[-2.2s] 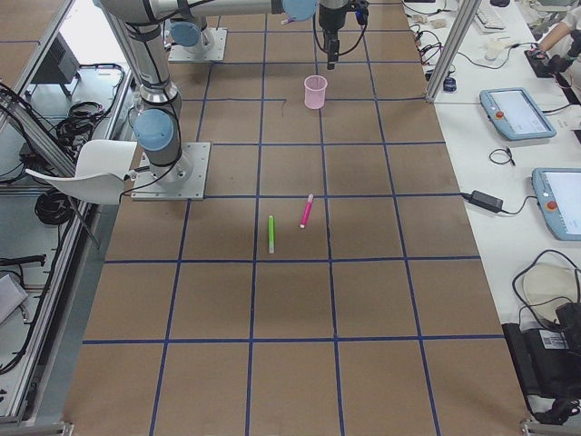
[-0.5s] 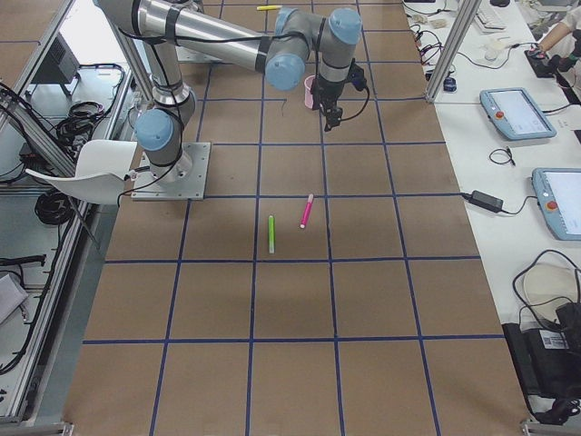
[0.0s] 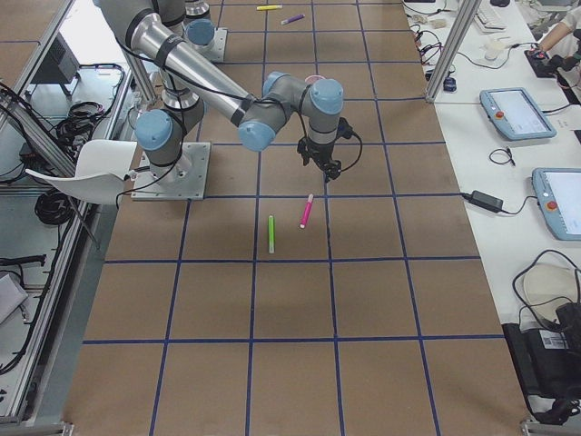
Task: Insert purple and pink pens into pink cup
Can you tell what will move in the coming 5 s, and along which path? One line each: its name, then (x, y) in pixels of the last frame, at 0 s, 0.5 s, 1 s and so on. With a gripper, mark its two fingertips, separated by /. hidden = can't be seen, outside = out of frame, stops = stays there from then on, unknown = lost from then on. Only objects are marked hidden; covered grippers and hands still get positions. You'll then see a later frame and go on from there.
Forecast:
pink pen: (306, 211) (306, 211) (306, 211) (306, 211) (307, 211) (308, 211) (317, 182) (331, 134) (333, 87) (326, 73) (323, 76)
robot's left gripper: outside outside outside outside/(307, 4) (296, 6)/(306, 13) (296, 10)/(305, 18) (297, 14)/(305, 20) (298, 16)/(303, 20) (300, 16)/(302, 17) (308, 6)/(310, 8) (312, 3)/(313, 4)
robot's right gripper: (307, 165)/(327, 181) (302, 195)/(327, 205) (298, 214)/(324, 219) (297, 219)/(320, 222) (300, 221)/(314, 223) (305, 221)/(310, 222) (319, 200)/(324, 201) (331, 144)/(336, 143) (332, 93)/(336, 93) (325, 77)/(330, 76) (319, 83)/(323, 82)

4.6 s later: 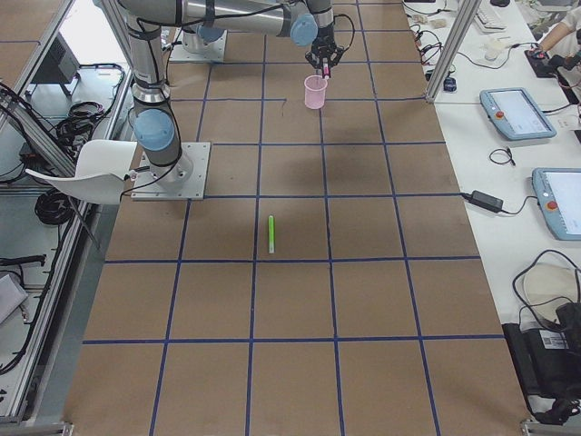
pink pen: (325, 71) (322, 77) (320, 83) (317, 89) stops
robot's left gripper: (309, 5)/(311, 6) (312, 2)/(313, 4) outside/(314, 1) outside outside outside (342, 9)/(345, 11) (338, 31)/(340, 32) (331, 42)/(333, 43) (331, 53)/(334, 54) (328, 60)/(330, 62)
robot's right gripper: (324, 78)/(329, 77) (318, 84)/(322, 83) (317, 88)/(321, 88) (314, 85)/(324, 83) (319, 79)/(333, 77) (328, 79)/(343, 79) (320, 74)/(334, 78) (319, 67)/(325, 77) (319, 58)/(321, 71) (321, 56)/(323, 74) (321, 58)/(323, 76)

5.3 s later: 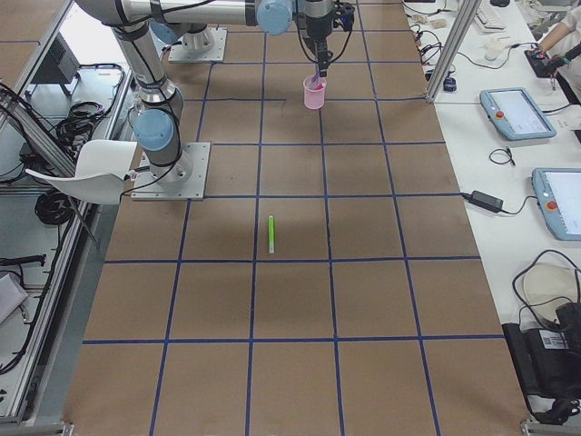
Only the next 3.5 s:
robot's left gripper: (325, 64)/(327, 65) (321, 65)/(327, 68) (319, 56)/(333, 65) (330, 40)/(341, 51) (326, 18)/(333, 30) outside/(321, 10) outside outside

